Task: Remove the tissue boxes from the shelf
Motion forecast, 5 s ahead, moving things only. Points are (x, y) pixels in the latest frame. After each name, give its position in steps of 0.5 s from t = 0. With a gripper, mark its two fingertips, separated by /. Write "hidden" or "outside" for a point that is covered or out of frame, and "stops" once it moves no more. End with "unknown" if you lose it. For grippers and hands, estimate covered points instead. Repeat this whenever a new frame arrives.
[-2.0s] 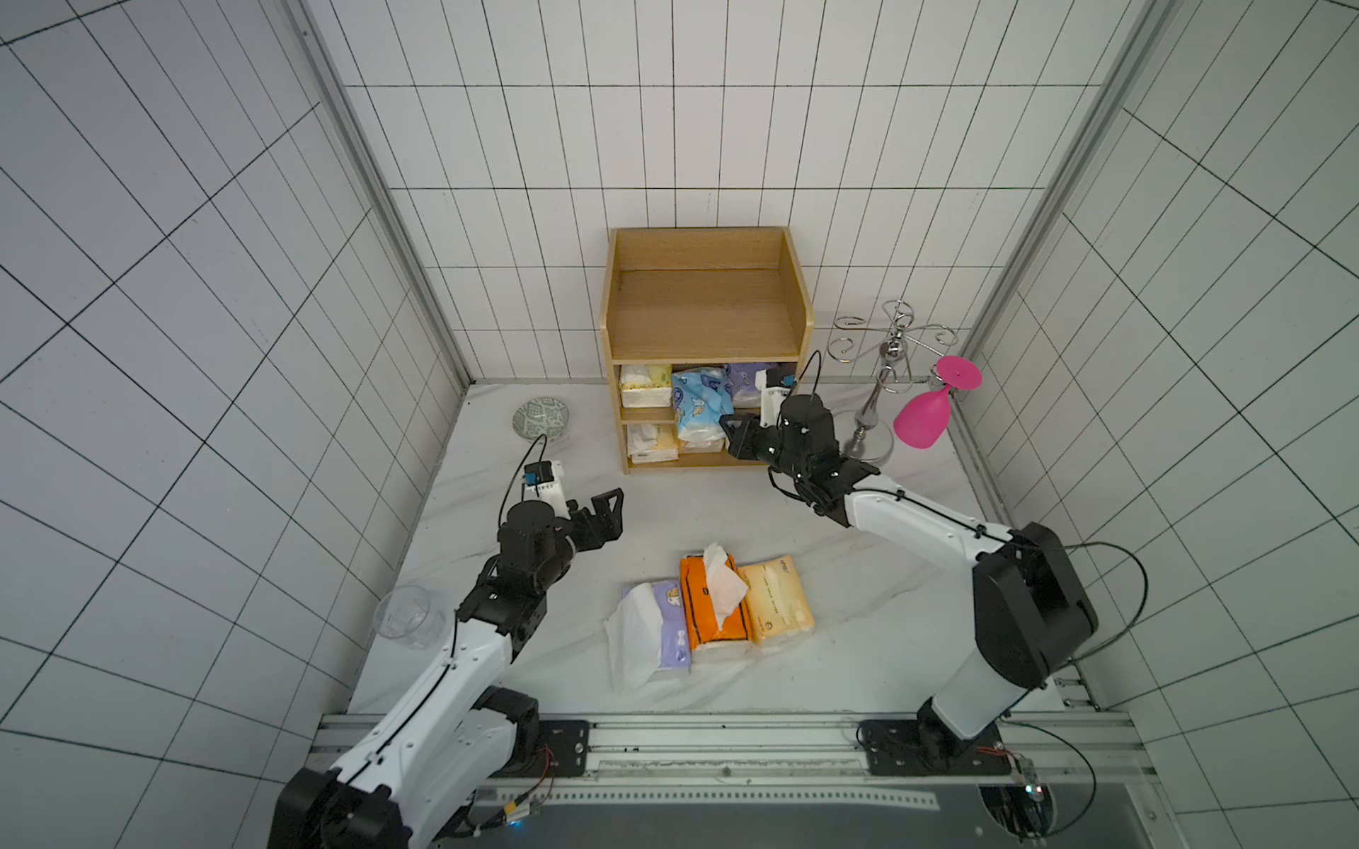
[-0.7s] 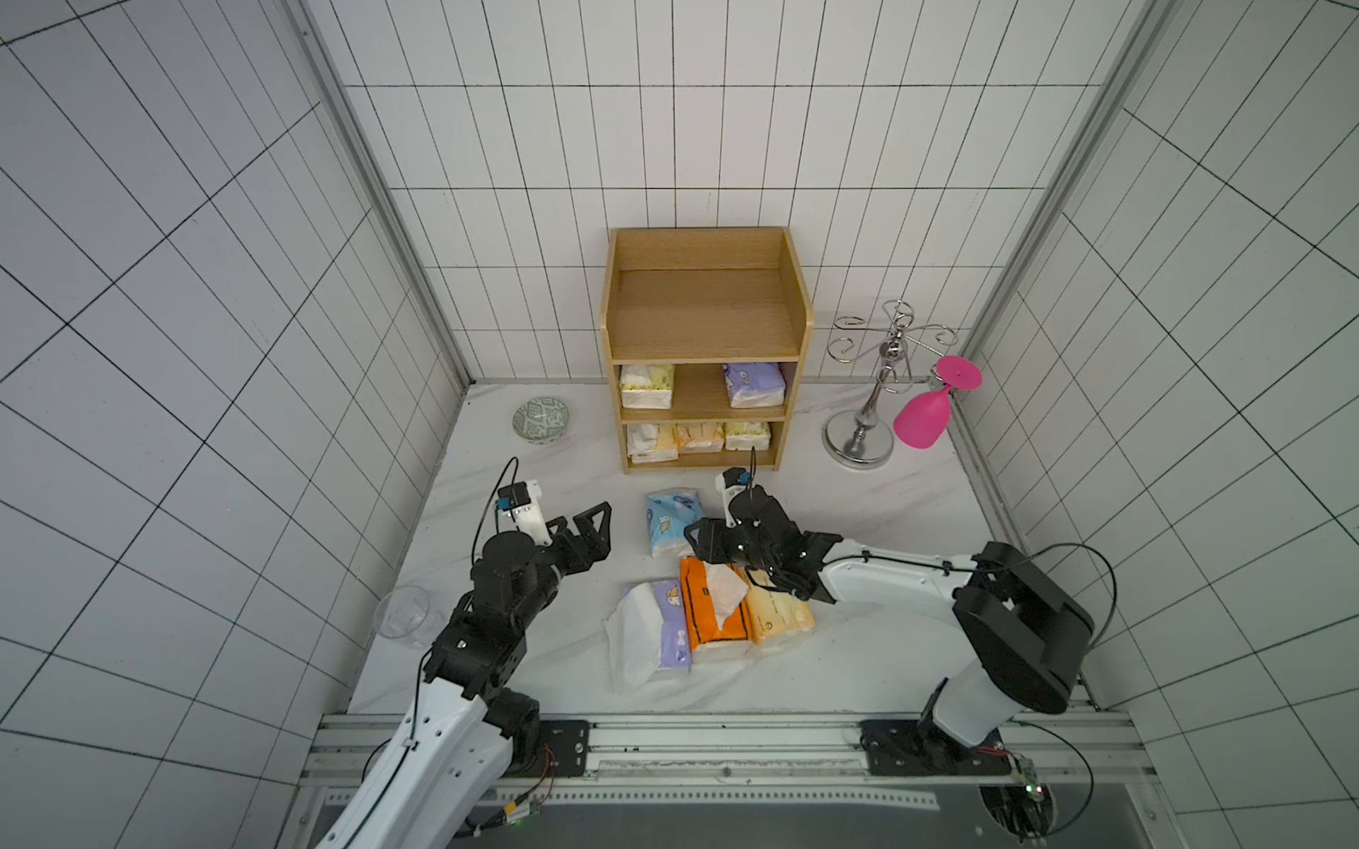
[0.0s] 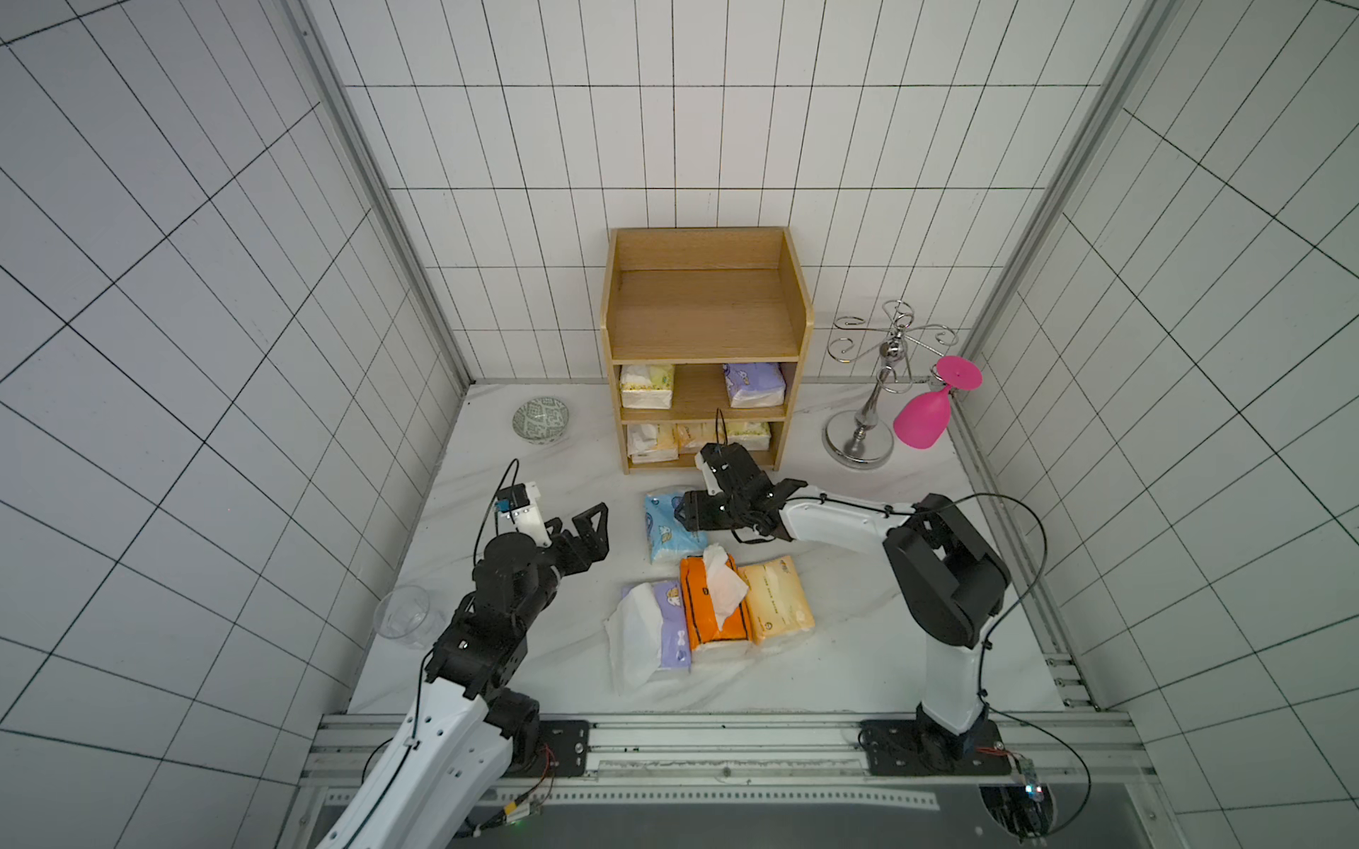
blue tissue pack: (673, 526) (650, 535) stops
yellow and white tissue pack: (646, 382) (646, 382) (646, 382) (646, 382) (646, 382) (647, 385) (652, 392) (656, 399) (656, 399) (656, 402) (660, 426)
robot's left gripper: (561, 520)/(604, 507) (559, 520)/(603, 507) (562, 503)/(607, 488) (557, 472)/(599, 452) (560, 465)/(601, 448) (566, 468)/(606, 453) (568, 468)/(607, 454) (577, 461)/(611, 445) (585, 461)/(618, 445) (586, 463)/(620, 449) (568, 462)/(605, 448)
robot's right gripper: (675, 514)/(701, 513) (653, 535)/(676, 534) (675, 471)/(696, 473) (676, 416)/(696, 421) (664, 393)/(684, 398) (661, 386)/(673, 390) (672, 401)/(675, 402) (676, 417)/(694, 420) (673, 409)/(697, 413) (669, 412)/(681, 414) (676, 435)/(680, 435)

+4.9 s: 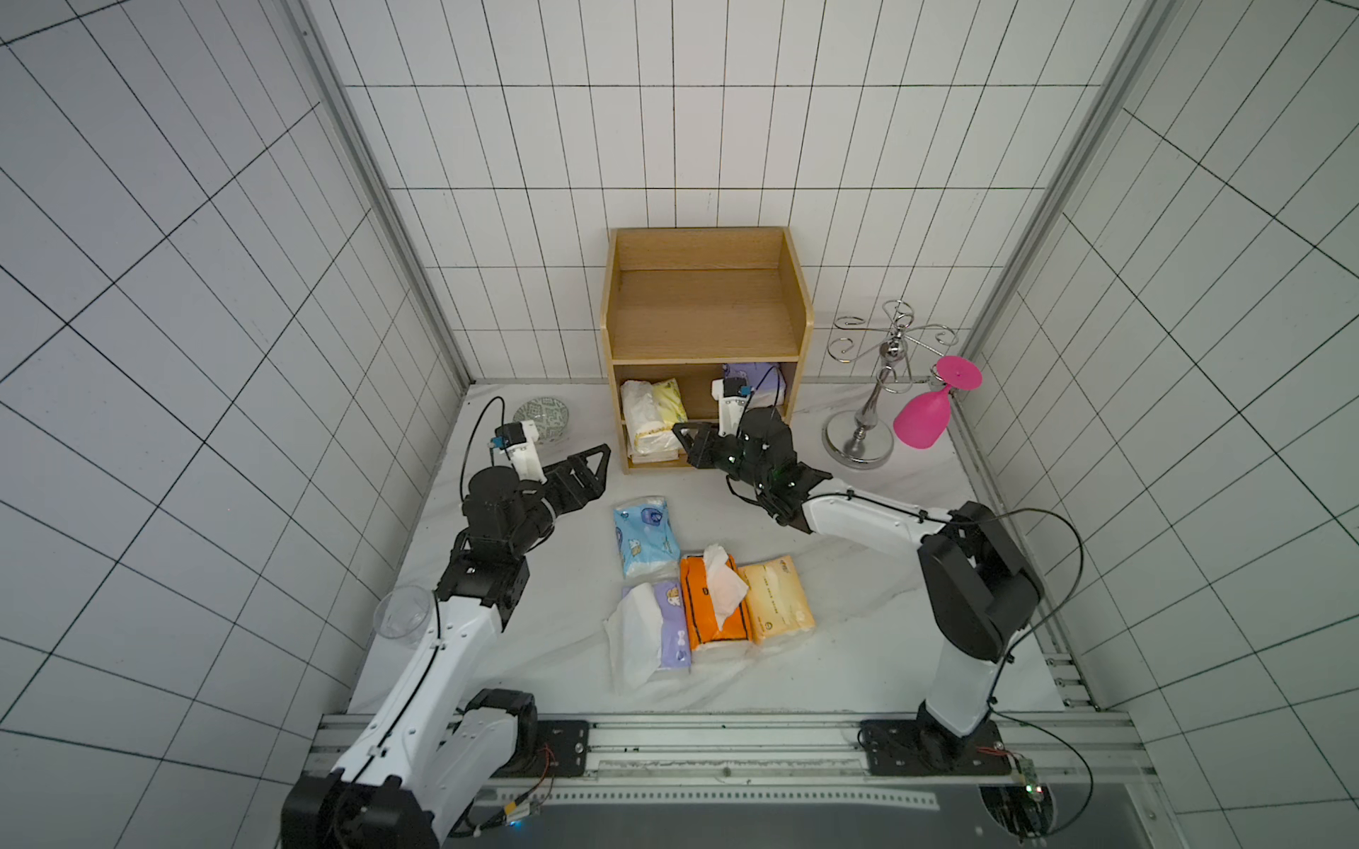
yellow and white tissue pack: (654, 418) (696, 480) (718, 516) (716, 521) (710, 523) (693, 525) stops
robot's left gripper: (571, 462)/(607, 449) (559, 479)/(597, 465) (583, 492)/(622, 480) (581, 494)/(622, 481) (581, 499)/(624, 487) (578, 502)/(623, 491) (572, 497)/(617, 485) (580, 423)/(622, 410) (593, 420)/(634, 410) (600, 412)/(640, 406) (605, 420)/(645, 417)
robot's right gripper: (674, 428)/(677, 428) (721, 488)/(725, 488) (738, 521)/(742, 520) (723, 526)/(752, 523) (732, 506)/(759, 505) (697, 531)/(720, 529) (700, 515)/(727, 515) (755, 414)/(783, 428) (743, 395)/(768, 415) (745, 380)/(764, 398) (753, 386)/(755, 388)

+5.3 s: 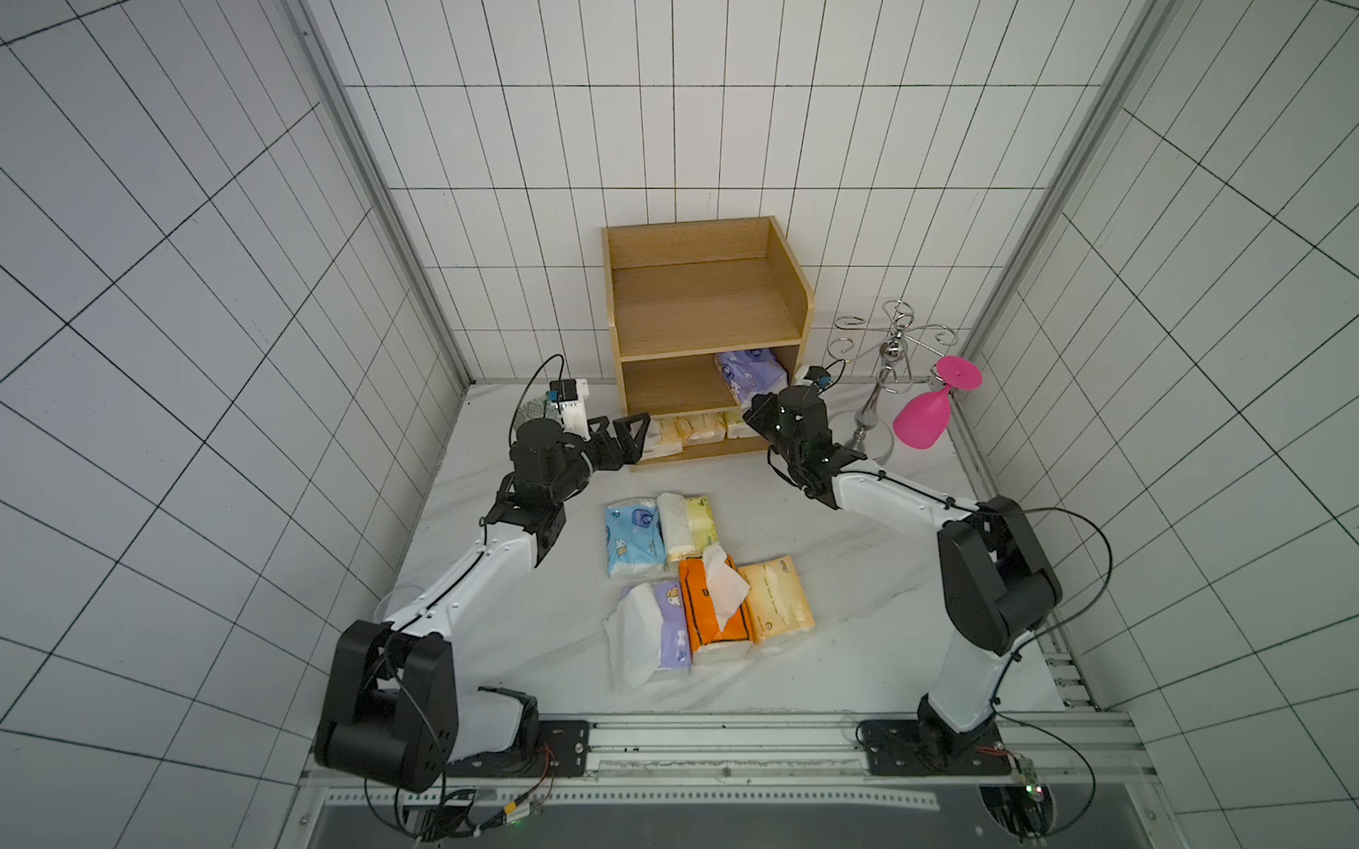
purple tissue pack: (754, 378) (754, 378) (752, 377) (751, 376) (750, 374) (760, 433) (762, 486) (759, 506) (760, 509) (756, 510) (737, 515)
robot's left gripper: (608, 419)/(648, 417) (604, 424)/(645, 422) (606, 429)/(646, 428) (606, 431)/(647, 429) (605, 436)/(646, 434) (585, 449)/(628, 446) (576, 469)/(619, 462) (577, 476)/(620, 468) (595, 486)/(639, 478) stops
robot's right gripper: (754, 397)/(757, 399) (745, 389)/(771, 408) (735, 400)/(760, 418) (735, 389)/(757, 407) (748, 396)/(751, 398) (750, 455)/(754, 457) (760, 511)/(777, 519) (787, 515)/(820, 525) (805, 496)/(831, 507) (772, 493)/(793, 501) (744, 517)/(760, 518)

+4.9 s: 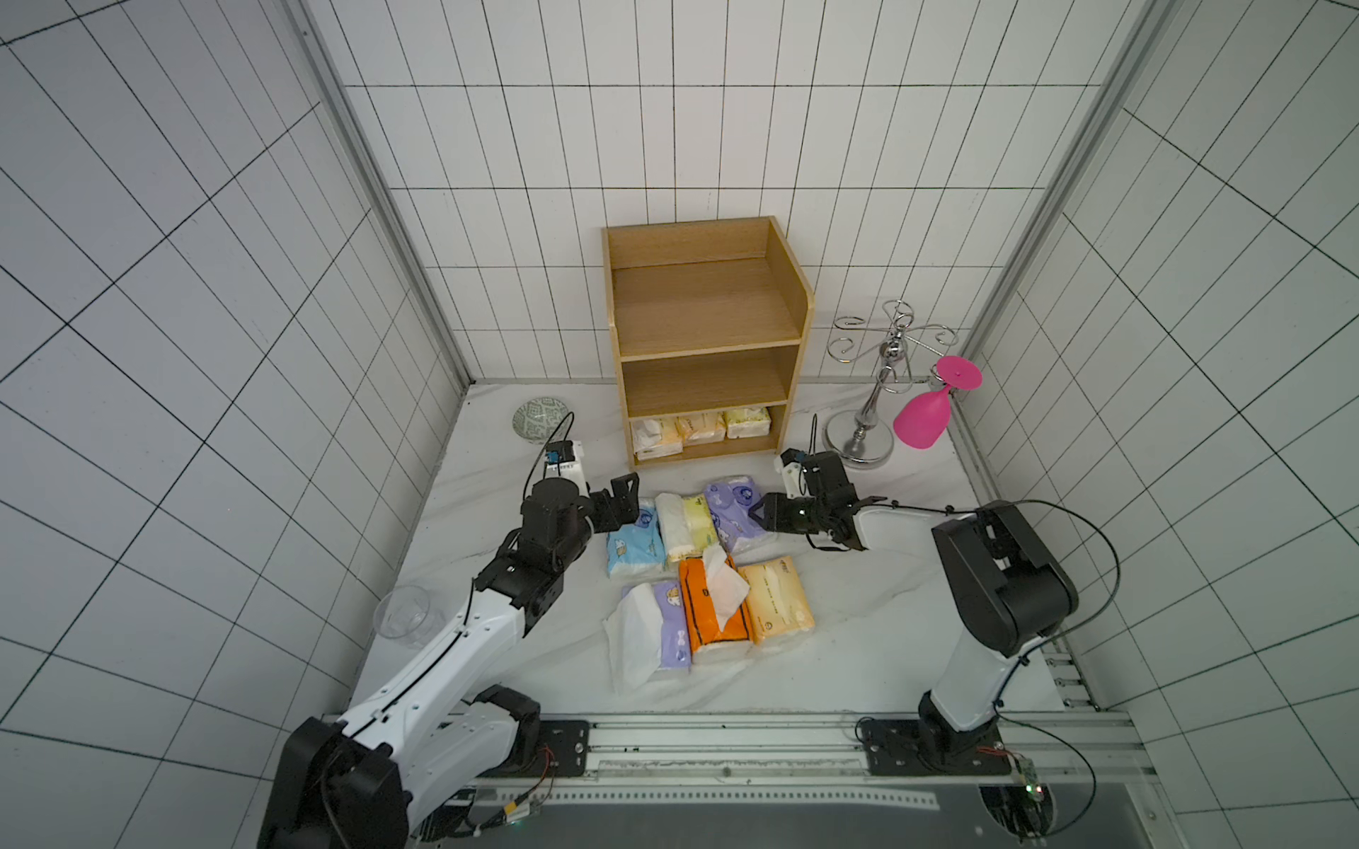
robot's left gripper: (589, 485)/(636, 477) (583, 480)/(631, 473) (583, 480)/(631, 471) (594, 423)/(638, 412) (596, 412)/(637, 402) (604, 408)/(645, 403) (601, 409)/(643, 406) (593, 411)/(636, 408) (588, 420)/(631, 415) stops
robot's right gripper: (748, 513)/(765, 515) (747, 531)/(761, 532) (750, 525)/(779, 525) (727, 468)/(745, 475) (690, 442)/(703, 451) (676, 439)/(690, 448) (671, 436)/(679, 441) (682, 451)/(684, 452) (676, 448)/(695, 454) (670, 459)/(692, 464) (679, 458)/(683, 460)

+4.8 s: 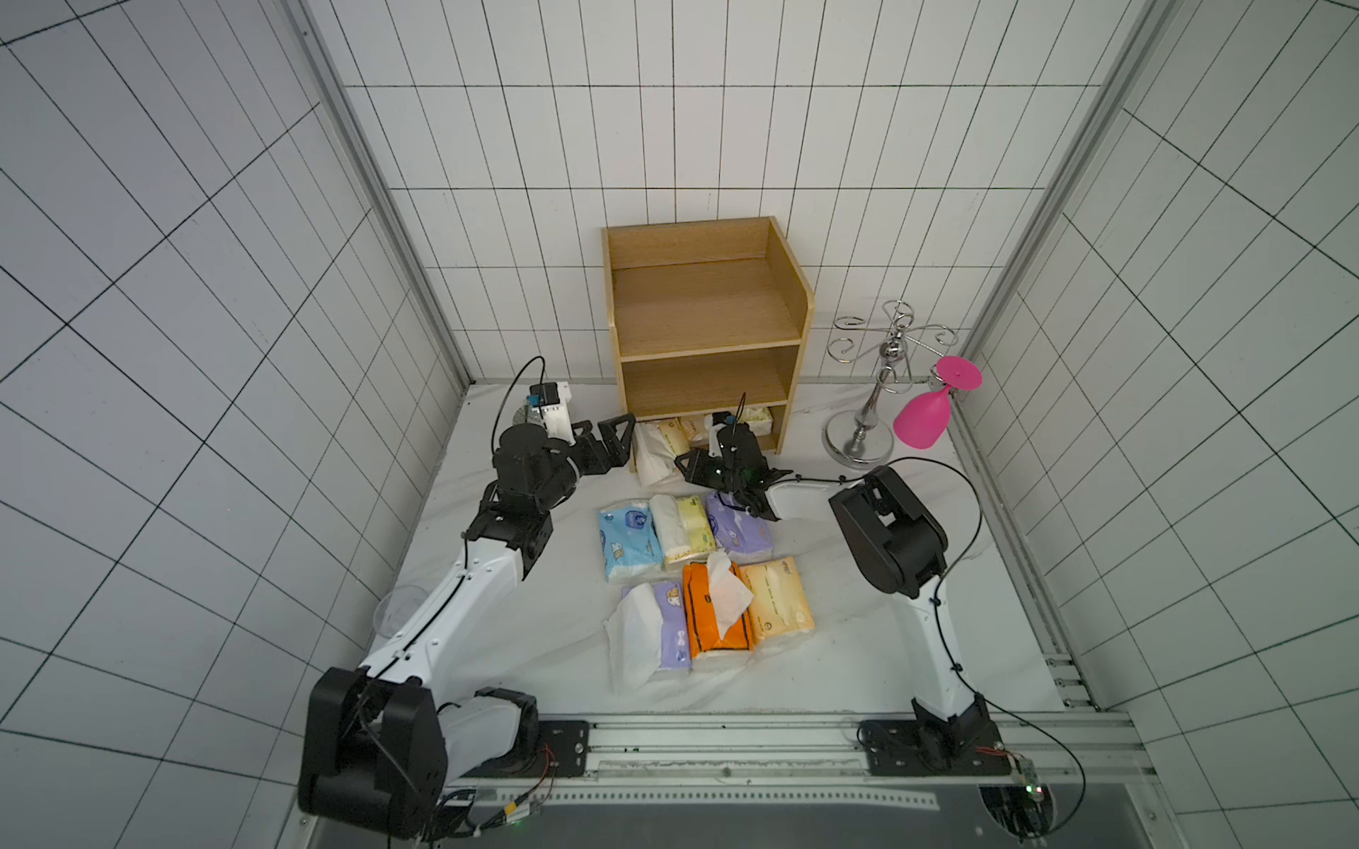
pale orange pack with white tissue: (663, 448) (689, 460) (715, 472) (741, 484) (828, 535) (845, 579) (847, 582) (826, 584) stops
robot's left gripper: (591, 423)/(632, 418) (592, 425)/(634, 420) (588, 429)/(631, 424) (602, 434)/(646, 431) (625, 434)/(669, 434) (635, 433)/(680, 433) (630, 433)/(676, 434) (619, 436)/(667, 436) (606, 431)/(651, 424) (622, 409)/(664, 404) (614, 415)/(653, 410)
robot's right gripper: (676, 459)/(682, 461) (683, 460)/(687, 461) (701, 453)/(705, 454) (765, 483)/(769, 484) (856, 539)/(861, 540) (845, 579)/(886, 591) (848, 565)/(880, 580) (826, 571)/(854, 582) (797, 487)/(822, 498) (735, 443)/(748, 455) (710, 426)/(721, 439)

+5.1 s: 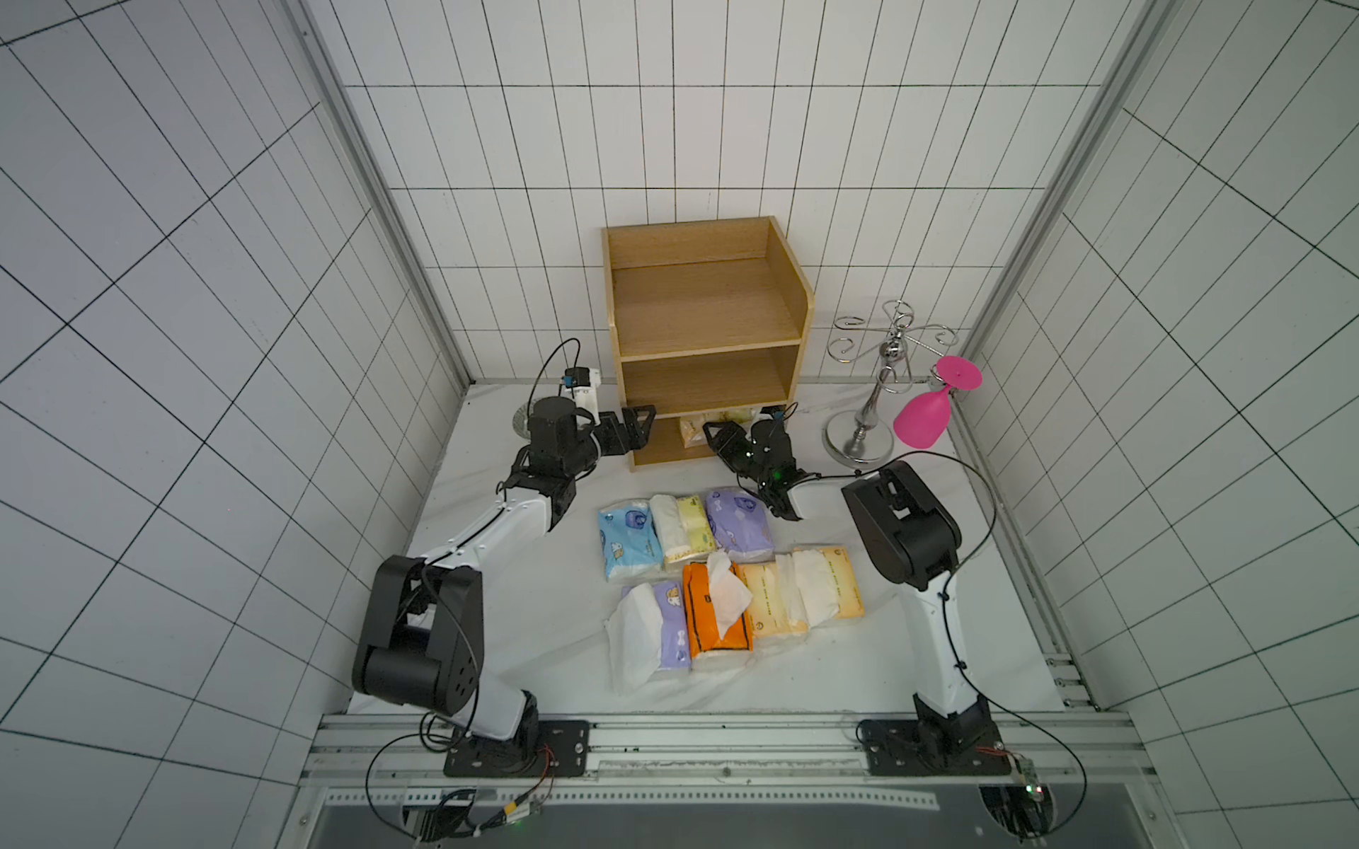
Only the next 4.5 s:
pale orange tissue pack: (703, 427) (701, 422) (703, 427) (703, 439) (703, 441) (699, 439) (699, 448) (732, 455) (790, 489) (807, 509)
robot's left gripper: (616, 414)/(654, 409) (613, 412)/(652, 409) (613, 411)/(652, 409) (612, 416)/(650, 413) (613, 417)/(651, 413) (613, 417)/(651, 413) (609, 424)/(648, 420) (587, 429)/(630, 425) (613, 440)/(656, 439) (624, 446)/(668, 445)
robot's right gripper: (707, 423)/(718, 436) (705, 427)/(711, 434) (709, 436)/(710, 438) (716, 457)/(724, 464) (722, 453)/(745, 469) (716, 449)/(734, 461) (723, 453)/(725, 454) (746, 464)/(748, 465) (836, 493)/(838, 494) (827, 515)/(836, 521)

